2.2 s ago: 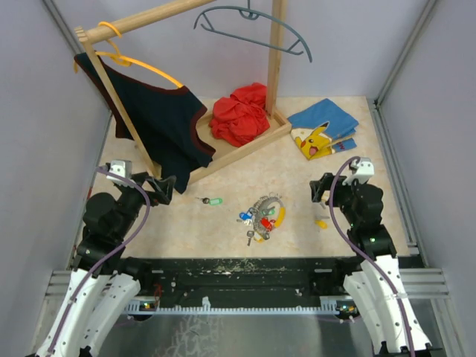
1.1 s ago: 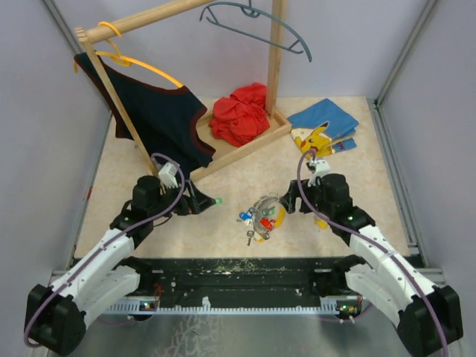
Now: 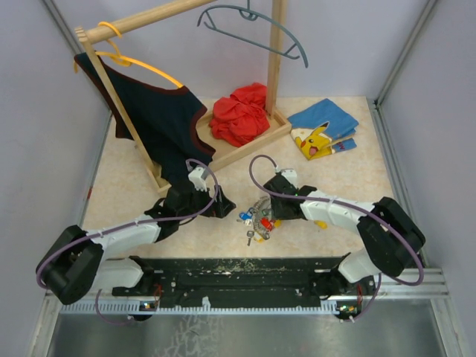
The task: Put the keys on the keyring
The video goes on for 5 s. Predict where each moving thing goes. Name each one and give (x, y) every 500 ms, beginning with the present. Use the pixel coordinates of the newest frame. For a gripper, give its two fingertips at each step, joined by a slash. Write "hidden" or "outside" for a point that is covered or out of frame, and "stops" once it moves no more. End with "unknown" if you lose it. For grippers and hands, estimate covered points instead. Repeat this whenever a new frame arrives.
large keyring with tagged keys: (263, 218) (261, 214) (258, 211) (255, 207) (252, 206) (250, 205) (248, 204) (244, 203) (232, 201) (228, 204) (234, 197)
robot's left gripper: (217, 201)/(234, 205) (217, 200)/(235, 204) (222, 202)/(238, 203) (231, 203)/(243, 200) (230, 186)/(241, 186) (236, 191)/(243, 192) (241, 195)/(242, 195) (236, 190)/(238, 192) stops
robot's right gripper: (277, 215)/(289, 214) (279, 214)/(283, 214) (273, 201)/(276, 201) (268, 195)/(270, 195) (262, 194)/(264, 192) (253, 189)/(255, 186) (250, 185)/(251, 182) (249, 183)/(254, 172) (254, 193)/(265, 177) (239, 202)/(244, 185) (240, 203)/(240, 202)

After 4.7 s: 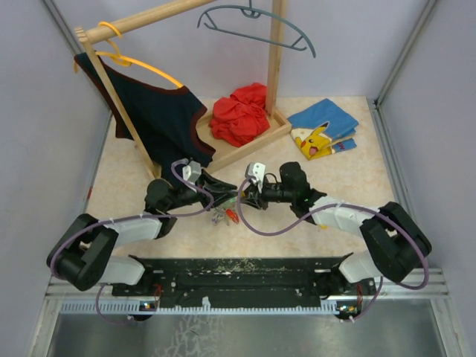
large keyring with tagged keys: (228, 205) (238, 190) (245, 195) (247, 197) (249, 199) (251, 195) (252, 199) (252, 198) (249, 200) (244, 203) (243, 203)
robot's left gripper: (237, 188)/(238, 192) (230, 180)/(233, 188) (213, 185)/(222, 194) (221, 185)/(230, 199) (226, 180)/(236, 194) (212, 177)/(225, 185) (218, 187)/(228, 198) (227, 186)/(233, 200) (225, 198)/(230, 204) (224, 196)/(228, 199) (223, 189)/(228, 195)
robot's right gripper: (238, 199)/(239, 195) (247, 195)/(247, 194) (256, 192)/(256, 191) (261, 193)/(261, 192) (261, 197)/(261, 196) (265, 194)/(265, 193) (264, 200)/(264, 199) (265, 198)/(265, 197) (260, 200)/(260, 199) (256, 205)/(256, 204) (254, 205)/(255, 204)

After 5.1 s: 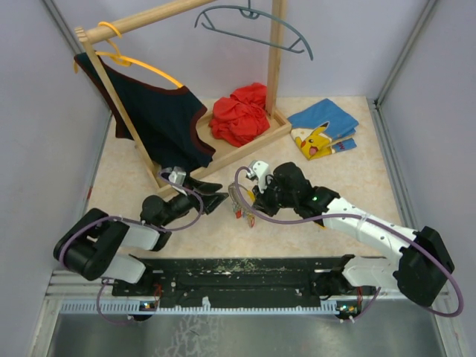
large keyring with tagged keys: (242, 203) (242, 203) (245, 193) (246, 195) (249, 197) (249, 196) (249, 197) (249, 196) (249, 198) (248, 200) (249, 206)
robot's left gripper: (222, 185)/(228, 193) (227, 191)/(231, 197) (229, 193)/(236, 201) (229, 194)/(236, 201) (232, 201)/(238, 208) (235, 196)/(242, 204) (235, 194)/(243, 202) (234, 190)/(242, 198) (237, 190)/(243, 196) (238, 197)/(238, 197) (238, 200)/(238, 200)
robot's right gripper: (254, 205)/(254, 204) (254, 205)/(254, 205) (256, 196)/(256, 195) (259, 197)/(260, 196) (260, 199)/(261, 198) (260, 199)/(261, 198) (260, 199)/(261, 198) (260, 199)/(261, 198) (260, 198)/(260, 197) (261, 201)/(262, 200) (261, 218)/(265, 213)

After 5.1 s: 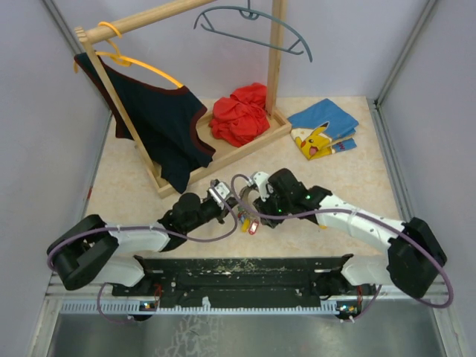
large keyring with tagged keys: (250, 208) (251, 204) (251, 207) (251, 209) (251, 212) (251, 217) (250, 222) (252, 224) (253, 223) stops
robot's left gripper: (239, 200)/(239, 200) (242, 198)/(242, 198) (240, 202)/(240, 202) (240, 204)/(240, 204) (241, 205)/(241, 205) (240, 206)/(240, 206) (241, 209)/(241, 209) (236, 207)/(237, 208) (232, 201)/(236, 208) (239, 207)/(242, 213) (242, 203)/(245, 208)
robot's right gripper: (262, 221)/(268, 214) (258, 206)/(270, 190) (253, 210)/(258, 195) (246, 209)/(248, 195) (240, 205)/(241, 196) (242, 206)/(242, 201) (242, 211)/(241, 206) (242, 208)/(242, 207) (247, 207)/(247, 206) (245, 203)/(245, 202) (245, 203)/(245, 202)

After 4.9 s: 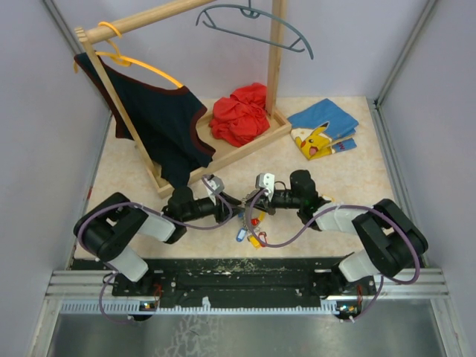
robot's left gripper: (242, 203)/(245, 209) (245, 206)/(245, 206) (244, 204)/(244, 204) (243, 207)/(243, 207) (243, 208)/(243, 208) (243, 209)/(243, 209) (244, 209)/(244, 209) (242, 206)/(244, 211) (237, 199)/(241, 206) (240, 201)/(244, 208) (234, 195)/(239, 201)
robot's right gripper: (245, 203)/(245, 202) (245, 202)/(245, 202) (250, 200)/(250, 200) (258, 199)/(261, 195) (250, 210)/(252, 205) (247, 212)/(248, 207) stops

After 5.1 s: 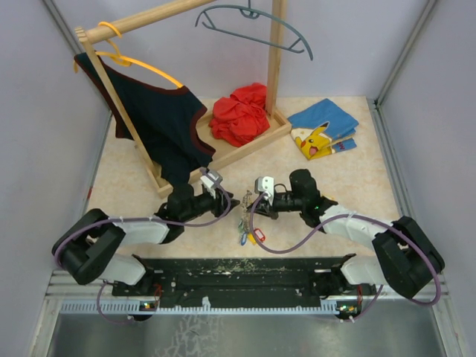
robot's left gripper: (234, 195)/(239, 201) (239, 208)/(241, 214) (244, 210)/(245, 216) (243, 207)/(245, 213) (244, 211)/(244, 211) (239, 203)/(240, 206) (240, 207)/(241, 211) (244, 211)/(245, 216) stops

